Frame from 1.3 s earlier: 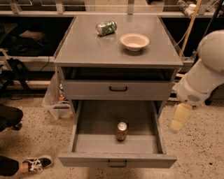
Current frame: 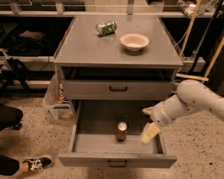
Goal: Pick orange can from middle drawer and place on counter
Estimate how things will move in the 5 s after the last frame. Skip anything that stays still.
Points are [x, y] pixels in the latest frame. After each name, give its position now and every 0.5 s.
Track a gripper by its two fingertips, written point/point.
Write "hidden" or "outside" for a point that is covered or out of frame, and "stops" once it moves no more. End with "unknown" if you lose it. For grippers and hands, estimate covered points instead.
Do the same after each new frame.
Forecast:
robot gripper: [143, 142]/[143, 110] [126, 141]/[130, 111] [123, 143]/[127, 112] [119, 142]/[125, 112] [114, 139]/[124, 109] [114, 138]/[124, 109] [116, 137]/[124, 109] [118, 136]/[126, 110] [121, 135]/[128, 111] [122, 142]/[129, 119] [121, 145]/[128, 122]

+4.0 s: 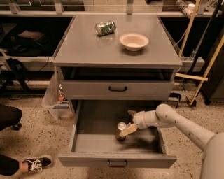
orange can: [121, 131] [121, 131] [121, 131] [121, 131] [121, 131] [121, 131] [122, 130] [126, 125] [137, 116] [136, 113] [139, 110]
robot gripper: [121, 135]/[128, 111] [122, 142]/[129, 119] [121, 145]/[128, 122] [119, 145]/[125, 123] [118, 143]/[124, 125] [117, 138]/[121, 128] [117, 136]/[121, 126] [121, 130]/[126, 121] [132, 122]/[136, 112] [132, 119]/[136, 109] [135, 116]/[139, 106]

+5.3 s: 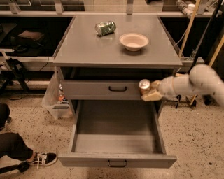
orange can: [146, 90] [147, 79] [151, 71] [156, 65] [156, 50] [151, 47] [152, 43] [157, 37] [159, 31] [159, 33] [159, 35]
robot gripper: [142, 98]/[146, 87] [144, 88]/[147, 77] [148, 81]/[150, 69] [154, 76]/[155, 62] [153, 62]/[154, 48] [148, 57]/[150, 45] [148, 52]/[150, 41] [152, 45]/[154, 35] [152, 37]/[155, 29] [152, 40]/[155, 31] [152, 42]/[156, 34]

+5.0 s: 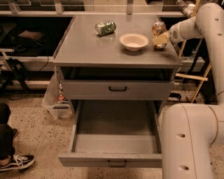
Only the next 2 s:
orange can: [159, 35] [160, 35] [162, 35] [163, 35] [165, 35]
robot gripper: [152, 42]/[156, 34] [152, 42]/[156, 33] [153, 42]/[157, 32] [154, 43]/[159, 31] [155, 43]/[160, 30]

